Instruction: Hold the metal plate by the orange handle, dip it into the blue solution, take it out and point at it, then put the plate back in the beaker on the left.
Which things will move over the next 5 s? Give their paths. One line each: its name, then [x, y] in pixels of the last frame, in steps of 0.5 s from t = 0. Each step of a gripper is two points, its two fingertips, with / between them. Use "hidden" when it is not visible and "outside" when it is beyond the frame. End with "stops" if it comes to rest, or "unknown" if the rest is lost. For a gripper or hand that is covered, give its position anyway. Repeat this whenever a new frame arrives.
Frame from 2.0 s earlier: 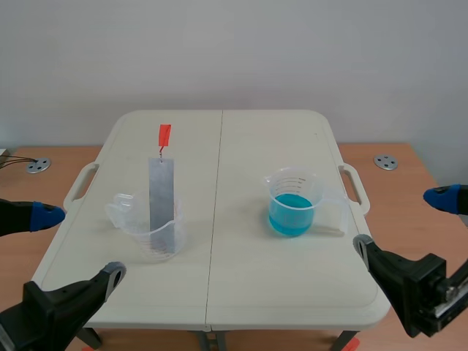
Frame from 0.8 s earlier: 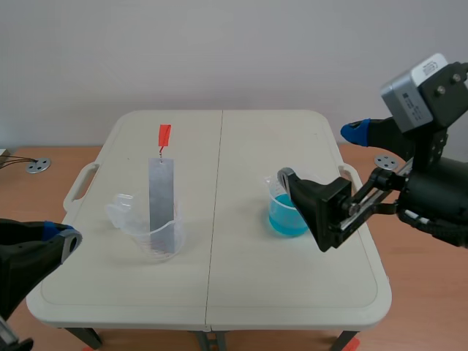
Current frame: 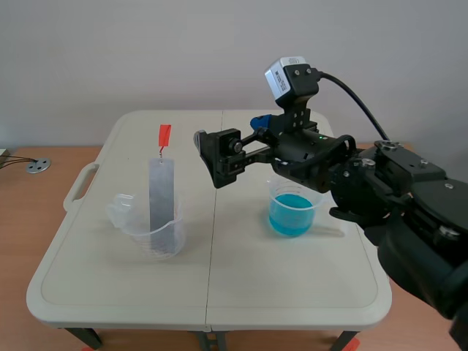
metal plate with orange handle: [162, 197] [162, 197] [162, 197] [160, 197] [158, 197] [150, 195] [144, 182] [142, 163] [144, 121] [186, 102] [238, 91]
robot's right gripper: [206, 136]/[257, 125] [150, 132]/[201, 122] [131, 132]/[182, 125] [141, 134]/[169, 132] [155, 135]/[156, 135] [141, 133]/[142, 133] [132, 129]/[134, 129] [125, 104]/[126, 104] [124, 37]/[126, 36] [199, 6]/[201, 5] outside

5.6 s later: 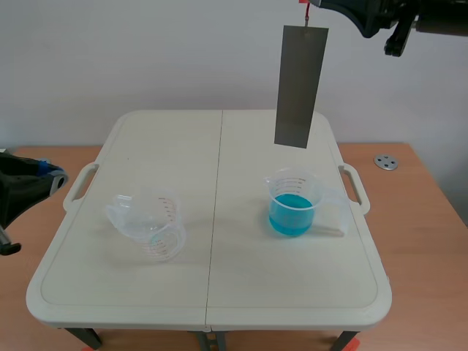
metal plate with orange handle: [301, 78] [303, 94] [303, 93] [304, 93] [304, 93] [304, 93] [305, 94] [306, 98] [304, 120] [300, 147] [300, 174]
robot's left gripper: [65, 176]/[65, 176] [173, 144]/[173, 144] [223, 151]/[223, 151] [246, 148]/[246, 148] [249, 147]/[249, 147] [246, 150]/[246, 150] [207, 127]/[207, 127] [91, 134]/[91, 134] outside outside outside
robot's right gripper: outside [316, 15]/[317, 15] [316, 15]/[317, 15] [316, 15]/[317, 15] [316, 15]/[317, 15] [316, 15]/[317, 15] [316, 15]/[317, 15] [317, 16]/[318, 16] [318, 45]/[319, 44] [309, 88]/[310, 88] [308, 125]/[309, 125]

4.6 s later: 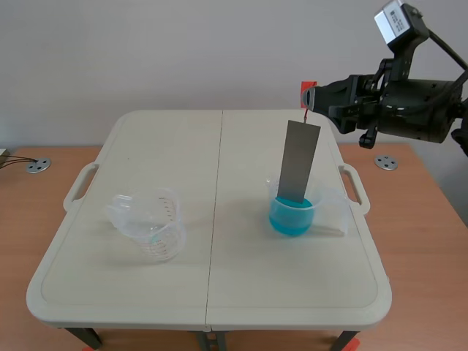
metal plate with orange handle: [300, 152] [299, 176] [296, 181] [296, 181] [296, 181] [296, 181] [296, 181] [295, 173] [302, 149] [310, 123] [315, 102]
robot's right gripper: [309, 95]/[310, 95] [308, 127]/[309, 127] [301, 132]/[302, 132] [302, 132]/[303, 132] [302, 132]/[303, 132] [302, 132]/[303, 132] [302, 132]/[303, 132] [305, 129]/[306, 129] [309, 97]/[310, 97] [323, 51]/[324, 51] [331, 24]/[332, 24]

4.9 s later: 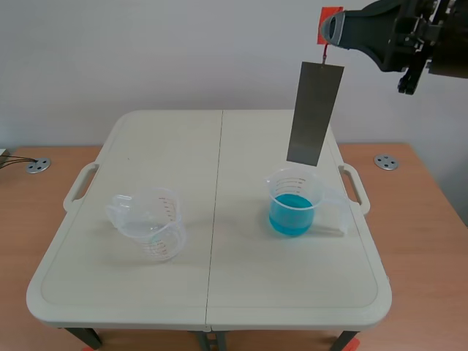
metal plate with orange handle: [315, 102] [315, 99] [314, 97] [313, 97] [313, 97] [313, 97] [313, 96] [313, 95] [313, 93] [304, 91] [266, 83]
robot's left gripper: outside outside [78, 158]/[78, 158] [191, 151]/[191, 151] [242, 139]/[242, 139] [251, 158]/[251, 158] [251, 159]/[251, 159] [233, 152]/[233, 152] [124, 151]/[124, 151] outside outside
robot's right gripper: [331, 28]/[332, 29] [331, 23]/[331, 24] [331, 20]/[332, 21] [331, 19]/[332, 19] [331, 18]/[332, 19] [331, 18]/[332, 19] [331, 18]/[332, 19] [332, 16]/[332, 16] [333, 10]/[333, 11] [326, 8]/[327, 8] outside

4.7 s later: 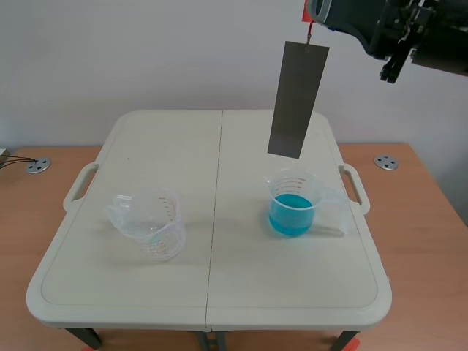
metal plate with orange handle: [298, 90] [244, 78] [195, 71] [161, 84] [128, 98] [102, 114] [109, 139] [120, 158] [132, 178] [140, 197] [146, 206]
robot's right gripper: [319, 4]/[319, 5] outside outside outside [69, 1]/[71, 2] [72, 26]/[74, 26] [87, 68]/[89, 69] [103, 88]/[104, 88] [116, 115]/[117, 115] [127, 139]/[128, 139] [133, 156]/[134, 156]

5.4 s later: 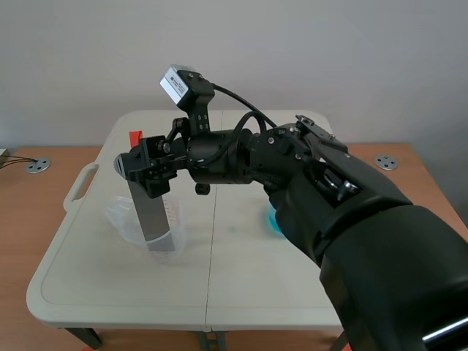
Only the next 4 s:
robot's left gripper: outside outside outside outside outside/[5, 131] [52, 114]/[112, 172] [66, 119]/[125, 178] stops
robot's right gripper: [124, 160]/[149, 156] [156, 121]/[204, 124] [244, 98]/[290, 97] [310, 139]/[356, 128] [344, 192]/[390, 177] [347, 195]/[392, 180] stops

